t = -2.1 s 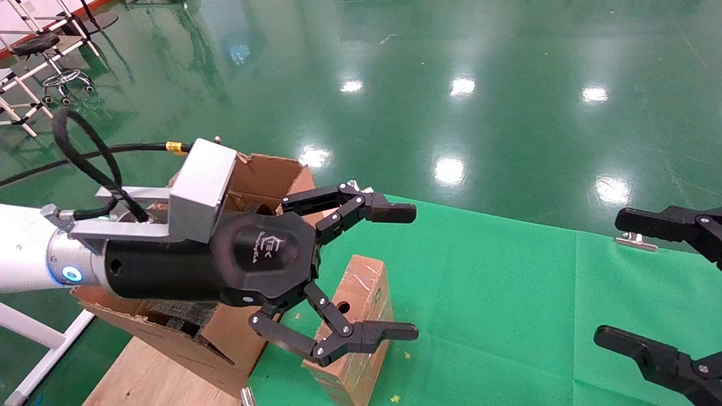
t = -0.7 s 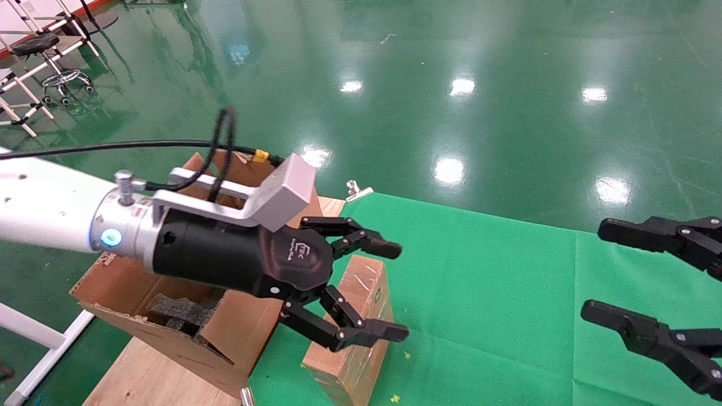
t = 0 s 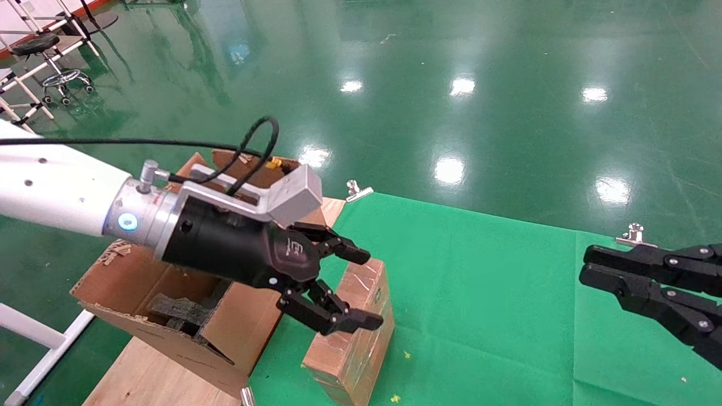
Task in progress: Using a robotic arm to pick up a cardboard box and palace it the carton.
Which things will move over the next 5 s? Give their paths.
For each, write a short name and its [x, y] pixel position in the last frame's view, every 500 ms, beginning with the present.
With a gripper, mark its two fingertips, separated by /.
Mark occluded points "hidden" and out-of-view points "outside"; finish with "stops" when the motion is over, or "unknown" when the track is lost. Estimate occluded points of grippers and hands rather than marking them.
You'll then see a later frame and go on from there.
small cardboard box: [351, 333] [351, 333] [351, 333] [351, 333] [351, 333] [351, 334] [349, 306] [327, 134] [255, 138] [170, 186] [147, 206]
robot's left gripper: [375, 335]/[370, 277] [371, 321]/[353, 277] [365, 343]/[344, 300] [370, 356]/[348, 312] [371, 359]/[350, 315] [371, 355]/[353, 320] [374, 331]/[366, 314] [338, 154]/[332, 145] [191, 108]/[183, 101] [145, 182]/[138, 177] [144, 197]/[137, 192]

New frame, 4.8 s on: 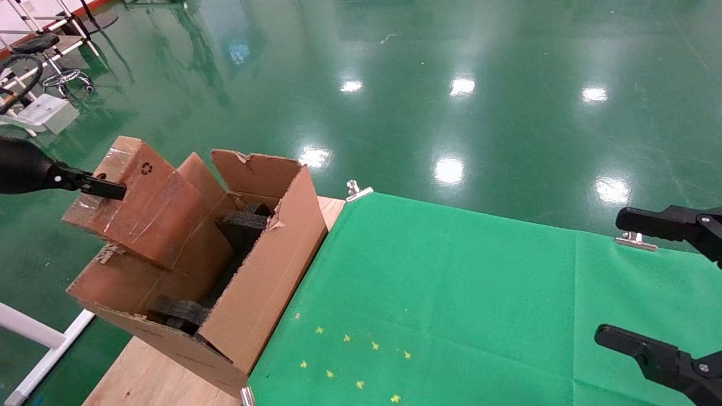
small cardboard box: [137, 203] [159, 213] [170, 234] [176, 250] [183, 262] [188, 269] [190, 270] [200, 273] [214, 286] stops
robot's left gripper: [141, 194]/[133, 190] [157, 207]/[151, 203] [170, 227]/[164, 223] [172, 242]/[166, 239] [181, 256]/[175, 252] [189, 264]/[184, 261] [190, 265]/[182, 261] [195, 260]/[180, 252] [221, 209]/[194, 198] [278, 118]/[254, 117] [308, 87]/[291, 91]

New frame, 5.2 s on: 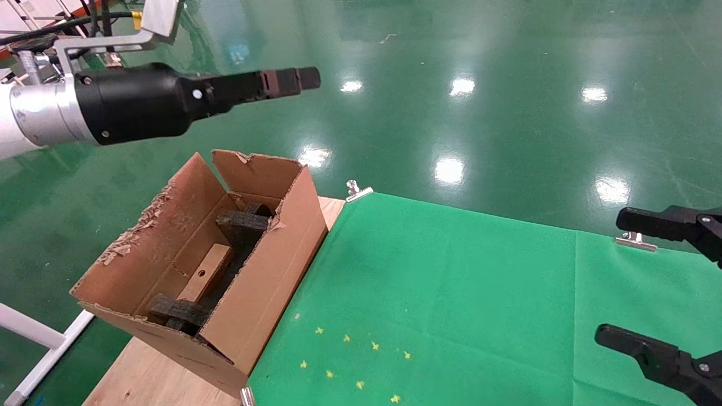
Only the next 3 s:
robot's left gripper: [320, 100]/[303, 98] [354, 149]/[340, 124] [382, 213]/[373, 161] [405, 303]/[403, 216] [415, 376]/[420, 262] [414, 367]/[418, 257] [413, 363]/[418, 254]

